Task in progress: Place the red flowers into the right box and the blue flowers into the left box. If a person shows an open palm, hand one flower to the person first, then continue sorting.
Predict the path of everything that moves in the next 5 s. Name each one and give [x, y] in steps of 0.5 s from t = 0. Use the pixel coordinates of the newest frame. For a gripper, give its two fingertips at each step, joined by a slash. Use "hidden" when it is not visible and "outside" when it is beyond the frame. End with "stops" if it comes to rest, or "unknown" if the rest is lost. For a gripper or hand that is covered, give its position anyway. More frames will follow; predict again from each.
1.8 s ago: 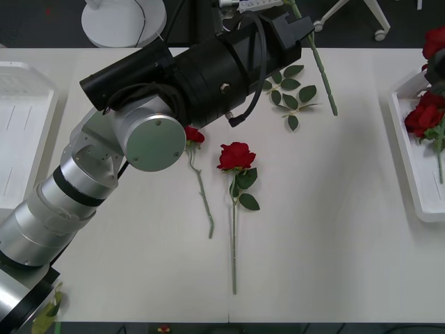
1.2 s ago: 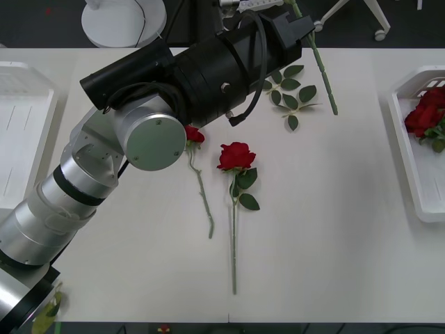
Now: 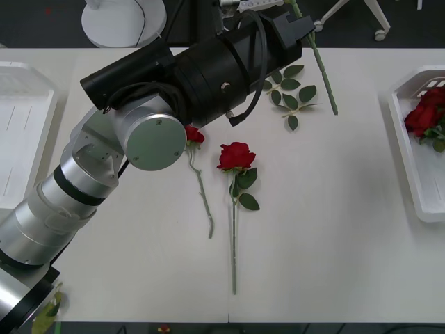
red rose with straight stem: [309, 36] [309, 36] [309, 36] [309, 36] [309, 36] [309, 36] [309, 36] [308, 37] [307, 38] [323, 34] [376, 35]
left gripper: [314, 26]/[296, 14] [314, 26]/[296, 14] [314, 26]/[296, 14] [314, 26]/[296, 14] [314, 26]/[296, 14] [314, 26]/[296, 14] [314, 26]/[296, 14] [314, 26]/[296, 14] [327, 13]/[314, 5] [314, 4]/[304, 1] [259, 49]/[254, 46]
right gripper: outside outside outside outside [364, 89]/[361, 82] [315, 99]/[312, 93] [297, 102]/[294, 95] [295, 109]/[291, 102] [295, 110]/[291, 103] [318, 108]/[315, 102] [395, 114]/[392, 108]

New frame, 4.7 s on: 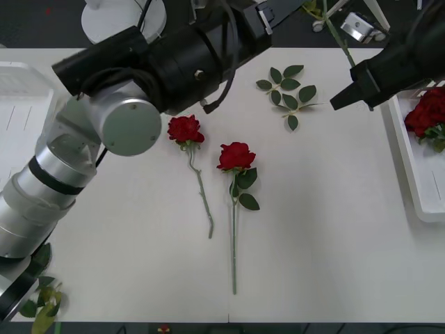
red rose with straight stem: [334, 31] [405, 38] [441, 59] hidden hidden hidden hidden hidden hidden hidden hidden
red rose with bent stem: [193, 167] [193, 167] [193, 167] [193, 167] [193, 167] [193, 167] [192, 167] [187, 155] [195, 110] [240, 52] [295, 35]
left gripper: [302, 1]/[292, 0] [231, 81]/[229, 77] [216, 127]/[214, 123] [199, 156]/[192, 151] [200, 156]/[188, 154] [200, 159]/[187, 159] [195, 159]/[190, 159] [189, 145]/[185, 144] [197, 93]/[192, 92] [239, 26]/[233, 24] [292, 7]/[286, 4]
right gripper: [334, 106]/[331, 101] [435, 118]/[433, 113] outside outside outside outside outside outside [382, 141]/[379, 135] [352, 145]/[349, 138] [349, 143]/[345, 135]

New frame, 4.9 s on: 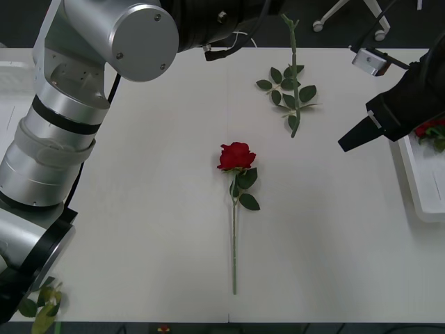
red rose with bent stem: [291, 35] [311, 33] [312, 35] [308, 37] [303, 39] [327, 39] [369, 37] [411, 36] [437, 26] hidden hidden
left gripper: [287, 6]/[282, 3] [311, 11]/[306, 8] [314, 14]/[309, 11] [318, 12]/[309, 8] [321, 10]/[310, 5] [310, 17]/[300, 11] [290, 29]/[283, 23] [270, 40]/[267, 36] [234, 124]/[233, 119] [233, 194]/[228, 189] [240, 210]/[227, 206]
right gripper: [343, 149]/[339, 142] [370, 118]/[368, 106] [335, 131]/[335, 113] [313, 130]/[311, 116] [290, 129]/[288, 119] outside outside outside outside outside outside

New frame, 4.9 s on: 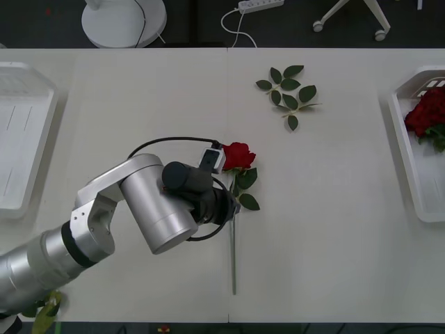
red rose with leaves: [237, 203] [237, 203] [237, 203] [233, 201] [231, 199] [236, 145] [261, 63] [280, 40] [297, 33] [300, 31] [300, 31]
left gripper: [239, 209]/[227, 206] [241, 210]/[227, 207] [243, 212]/[227, 208] [236, 209]/[226, 207] [230, 207]/[225, 205] [236, 154]/[231, 152] [259, 74]/[254, 72] [279, 46]/[273, 44] [298, 33]/[292, 31] [303, 28]/[295, 25] [306, 26]/[295, 22]
right gripper: outside outside outside outside [433, 128]/[441, 114] [427, 137]/[436, 111] [421, 132]/[416, 105] [380, 132]/[376, 107] [331, 133]/[332, 110] [312, 133]/[313, 115] [301, 132]/[301, 121]

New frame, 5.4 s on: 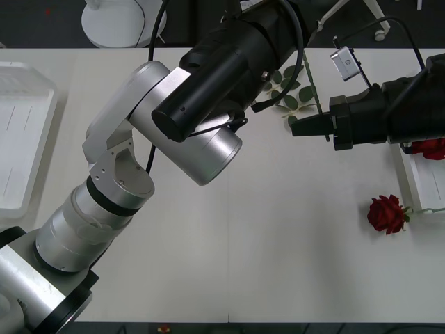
red rose with leaves: [300, 31] [328, 48] [356, 64] hidden hidden hidden [439, 80] [439, 80] [439, 80] [439, 80] hidden
left gripper: [307, 24]/[295, 19] [305, 27]/[297, 20] [303, 29]/[299, 20] [251, 59]/[242, 40] [186, 95]/[172, 65] [155, 102]/[149, 67] [148, 105]/[144, 69] stops
right gripper: [292, 131]/[291, 125] [342, 141]/[340, 135] [391, 150]/[389, 144] outside outside outside outside outside outside [387, 131]/[394, 77] [340, 138]/[341, 84]

